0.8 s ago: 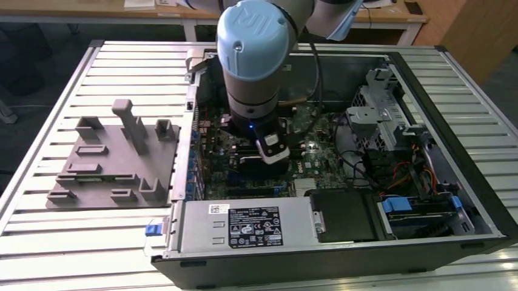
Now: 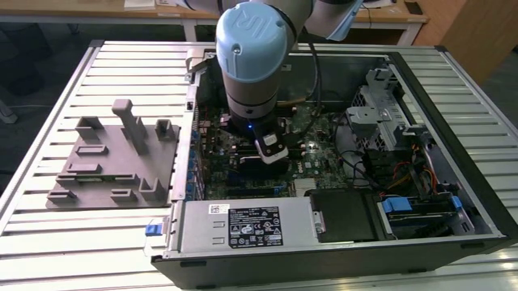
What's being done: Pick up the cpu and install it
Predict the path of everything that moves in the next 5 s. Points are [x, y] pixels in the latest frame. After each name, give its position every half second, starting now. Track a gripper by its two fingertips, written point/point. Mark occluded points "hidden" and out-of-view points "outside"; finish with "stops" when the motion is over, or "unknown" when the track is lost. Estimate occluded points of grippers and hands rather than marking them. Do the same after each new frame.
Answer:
gripper: [253, 140]/[253, 140] [253, 140]/[253, 140] [253, 140]/[253, 140] [253, 137]/[253, 137] [253, 134]/[253, 134] [254, 136]/[254, 136] [258, 137]/[257, 137] [259, 134]/[258, 134] [259, 130]/[259, 130] [262, 129]/[262, 129] [267, 129]/[266, 129]

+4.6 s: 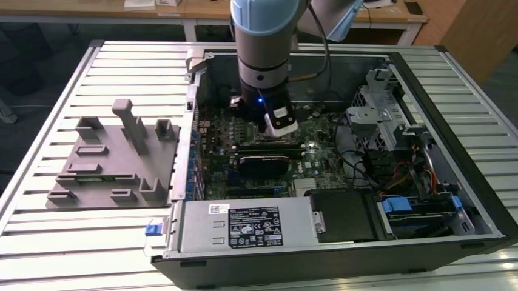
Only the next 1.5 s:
gripper: [263, 129]/[263, 129] [268, 129]/[267, 129] [272, 128]/[272, 128] [275, 128]/[274, 128]

